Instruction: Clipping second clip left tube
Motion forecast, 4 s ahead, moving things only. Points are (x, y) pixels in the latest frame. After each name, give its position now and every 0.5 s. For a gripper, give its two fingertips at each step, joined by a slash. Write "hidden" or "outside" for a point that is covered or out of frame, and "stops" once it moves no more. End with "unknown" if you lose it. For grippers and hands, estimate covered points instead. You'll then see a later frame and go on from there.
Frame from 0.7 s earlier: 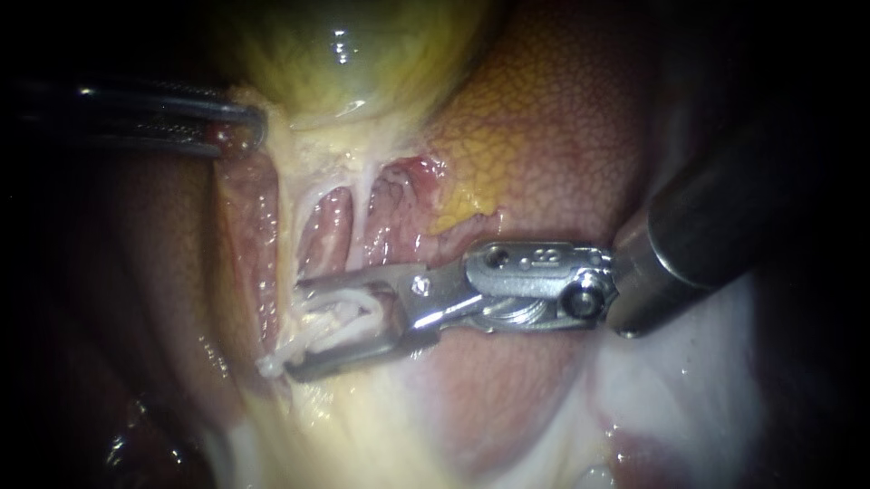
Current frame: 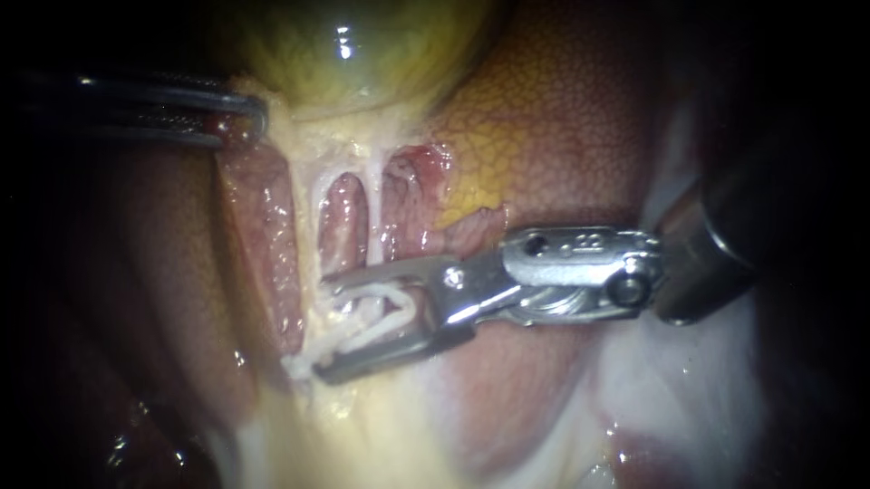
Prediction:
white surgical clip: (371, 311) (403, 297) (422, 289) (417, 287) (401, 284) (377, 288) (355, 305) (342, 322) (327, 320)
cream-colored tissue tube: (306, 251) (322, 252) (332, 253) (334, 252) (334, 251) (334, 251) (334, 256) stops
right gripper: (325, 283)/(318, 371) (352, 268)/(353, 358) (369, 261)/(375, 349) (367, 259)/(375, 343) (350, 258)/(361, 341) (319, 266)/(339, 349) (293, 288)/(322, 369) (276, 313)/(306, 380) (263, 318)/(278, 359)

